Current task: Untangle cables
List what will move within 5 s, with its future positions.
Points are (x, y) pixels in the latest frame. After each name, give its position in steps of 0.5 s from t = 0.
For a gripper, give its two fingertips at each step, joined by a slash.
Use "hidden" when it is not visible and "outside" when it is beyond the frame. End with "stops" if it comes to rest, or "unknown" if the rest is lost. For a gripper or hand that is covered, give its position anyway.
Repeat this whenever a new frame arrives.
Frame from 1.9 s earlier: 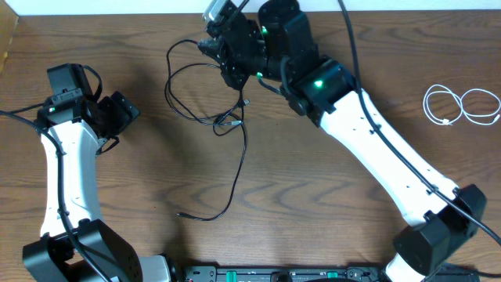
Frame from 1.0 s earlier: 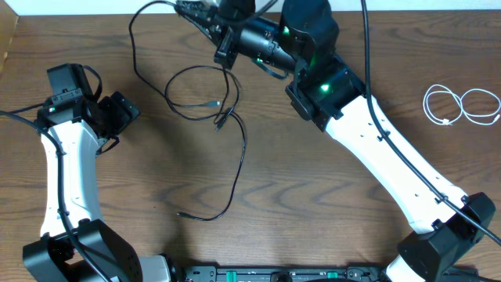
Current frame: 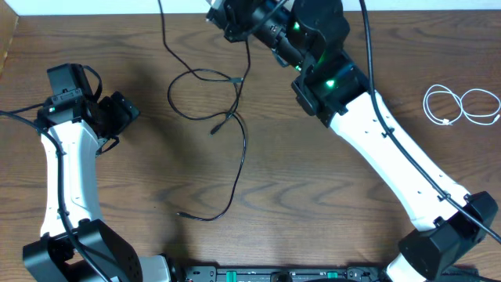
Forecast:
shorter black USB cable: (211, 53) (256, 64) (283, 81) (240, 121) (215, 145) stops
robot's left gripper: (103, 140)/(131, 113) (103, 139)/(131, 113) (103, 140)/(131, 113) (103, 140)/(131, 113) (103, 140)/(131, 113) (103, 140)/(131, 113) (96, 121)/(124, 94) (155, 116)/(156, 115) (181, 133)/(197, 126) (185, 123)/(208, 116) (188, 129)/(210, 122)
robot's right gripper: outside (257, 6)/(257, 6) outside outside outside (270, 29)/(290, 14) (274, 67)/(307, 56) (280, 84)/(304, 79) (290, 85)/(291, 84) (286, 78)/(289, 77) (277, 80)/(285, 78)

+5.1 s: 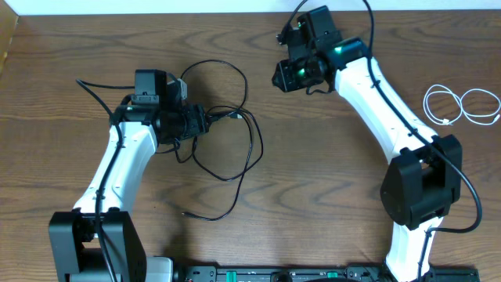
black cable with long tail: (221, 128) (220, 128) (220, 128) (220, 128) (220, 128) (220, 128) (220, 128) (220, 128) (220, 128) (222, 122) (225, 116)
shorter black USB cable: (218, 144) (216, 137) (211, 131) (199, 131) (186, 131) (182, 133) (191, 137) (190, 138) (188, 141) (183, 143) (183, 143)
robot's left gripper: (189, 128)/(210, 121) (201, 129)/(202, 128) (175, 88)/(176, 88) (115, 74)/(117, 74) (107, 91)/(109, 90) (143, 121)/(144, 121) (161, 136)/(178, 126) (163, 130)/(175, 120) (137, 151)/(163, 132) stops
robot's right gripper: (273, 81)/(281, 79) (260, 88)/(271, 85) (250, 93)/(271, 86) (238, 95)/(262, 86) (223, 103)/(248, 91) (224, 108)/(249, 95) (226, 93)/(243, 82) (195, 118)/(212, 100) (201, 135)/(218, 119) (209, 124)/(231, 110) (208, 125)/(229, 111)

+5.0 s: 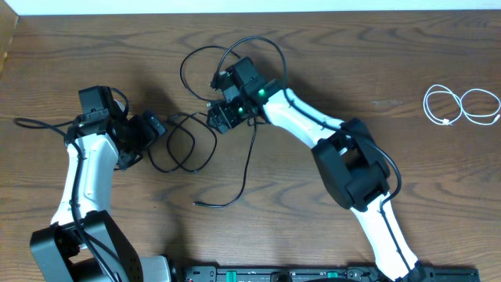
shorter black USB cable: (183, 143) (183, 143) (183, 145) (196, 157) (206, 163) (211, 147) (219, 121) (228, 94) (289, 77) (349, 69) (409, 77)
robot's right gripper: (208, 125)/(229, 111) (194, 135)/(212, 116) (185, 140)/(201, 120) (212, 136)/(212, 136) (224, 151)/(233, 140) (228, 148)/(228, 148) (224, 129)/(224, 129) (239, 66)/(239, 66) (299, 16)/(299, 16) (371, 22)/(371, 22) (461, 26)/(461, 26)

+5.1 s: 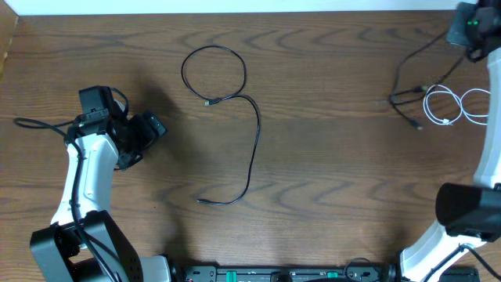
black cable with long tail: (227, 114) (227, 114) (227, 114) (227, 114) (227, 114) (227, 114) (227, 114) (233, 116) (241, 91) (249, 66) (287, 59)
shorter black USB cable: (423, 79) (439, 96) (435, 118) stops
robot's right gripper: (478, 31)/(478, 31) (496, 68)/(496, 68) (479, 71)/outside (420, 70)/(445, 81) (333, 79)/(360, 81) (253, 105)/(274, 95) (236, 109)/(256, 96) (244, 104)/(244, 104) (235, 57)/(235, 57) (252, 7)/(252, 7) outside

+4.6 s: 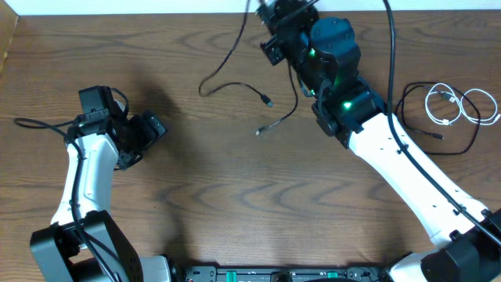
black cable with long tail: (251, 67) (295, 57) (333, 64) (365, 83) (398, 103) (396, 108) (395, 110) (395, 110) (395, 110) (398, 104) (402, 100)
robot's right gripper: (263, 1)/(263, 1) outside (405, 5)/(405, 5) (447, 46)/(447, 46) (454, 57)/(481, 76) (443, 71)/(443, 71) (376, 115)/(376, 115) (344, 161)/(370, 167) (346, 199)/(364, 196) (365, 151)/(365, 151) (384, 126)/(384, 126)

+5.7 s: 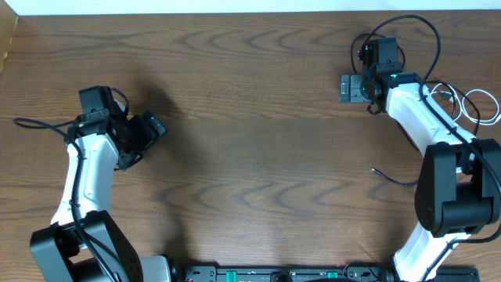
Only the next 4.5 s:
robot's left gripper: (138, 152)/(164, 128) (138, 152)/(164, 128) (138, 152)/(164, 128) (136, 150)/(163, 127) (118, 134)/(150, 111) (135, 99)/(173, 90) (149, 145)/(183, 136) (152, 165)/(184, 156) (143, 167)/(178, 158) (139, 164)/(175, 155)

